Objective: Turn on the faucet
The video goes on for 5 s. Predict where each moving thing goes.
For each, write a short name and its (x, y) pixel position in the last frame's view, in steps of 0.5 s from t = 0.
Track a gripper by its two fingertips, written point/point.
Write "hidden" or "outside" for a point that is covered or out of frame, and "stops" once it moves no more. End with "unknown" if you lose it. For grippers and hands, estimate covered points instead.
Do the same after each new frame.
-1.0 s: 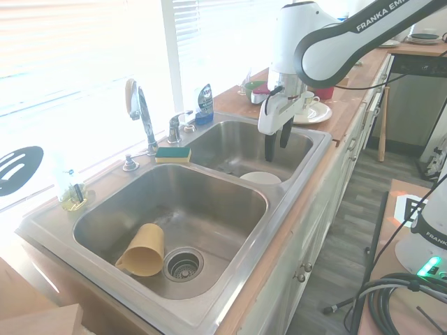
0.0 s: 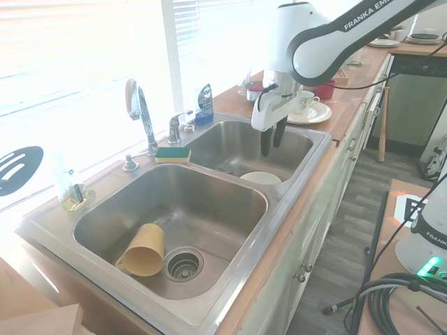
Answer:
chrome faucet handle: (177, 119) (177, 119) (177, 119) (177, 119) (177, 119) (177, 118) (177, 118) (176, 117) (176, 117) (172, 114) (172, 112)
robot gripper: (265, 156)/(276, 147) (253, 147)/(259, 143) (231, 137)/(233, 136) (214, 131)/(216, 131) (201, 125)/(203, 124) (189, 118)/(191, 117) (183, 117)/(185, 117) (200, 125)/(202, 124) (192, 118)/(194, 117) (180, 107)/(182, 106) (175, 100)/(177, 99)

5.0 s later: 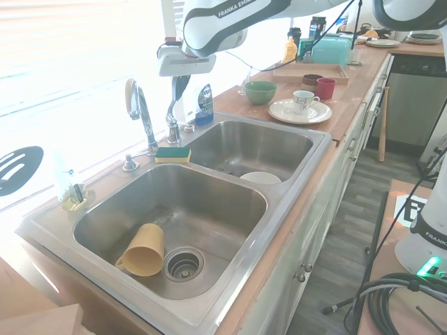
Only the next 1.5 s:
robot gripper: (175, 100)/(177, 99) (188, 116)/(189, 114) (233, 128)/(235, 128) (282, 148)/(285, 147)

